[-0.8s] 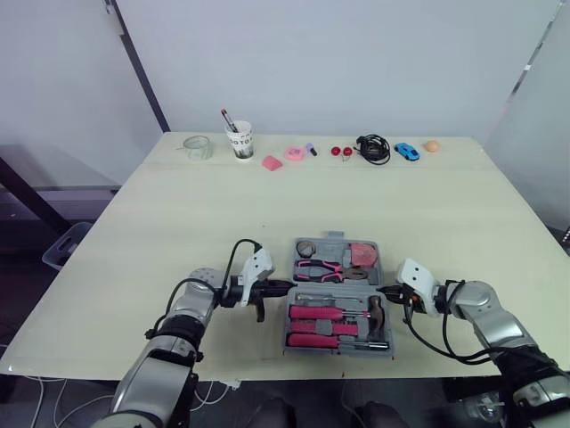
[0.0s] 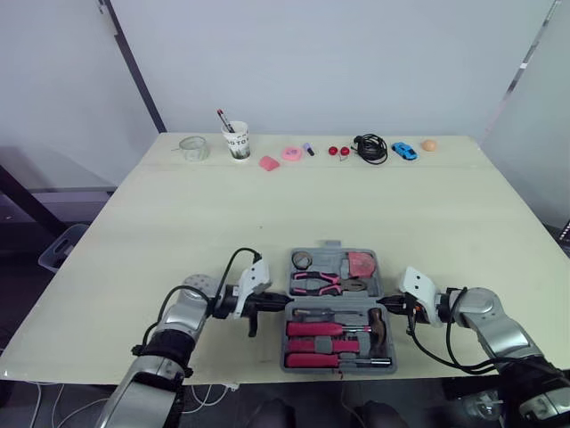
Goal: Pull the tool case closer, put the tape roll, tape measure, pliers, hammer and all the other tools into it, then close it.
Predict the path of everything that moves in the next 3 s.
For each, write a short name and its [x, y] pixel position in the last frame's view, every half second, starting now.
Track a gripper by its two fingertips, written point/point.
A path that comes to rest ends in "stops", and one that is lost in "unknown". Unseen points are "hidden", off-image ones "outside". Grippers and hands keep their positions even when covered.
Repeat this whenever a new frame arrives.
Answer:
left gripper: [294, 300]/[292, 301] [290, 299]/[288, 301] [286, 298]/[284, 300] [290, 306]/[289, 308] [312, 338]/[310, 340] [317, 345]/[316, 347] [304, 339]/[302, 341]
right gripper: [377, 301]/[378, 300] [382, 293]/[384, 289] [388, 285]/[390, 279] [385, 275]/[392, 265] [357, 268]/[371, 259] [345, 265]/[363, 259] [351, 263]/[369, 250]

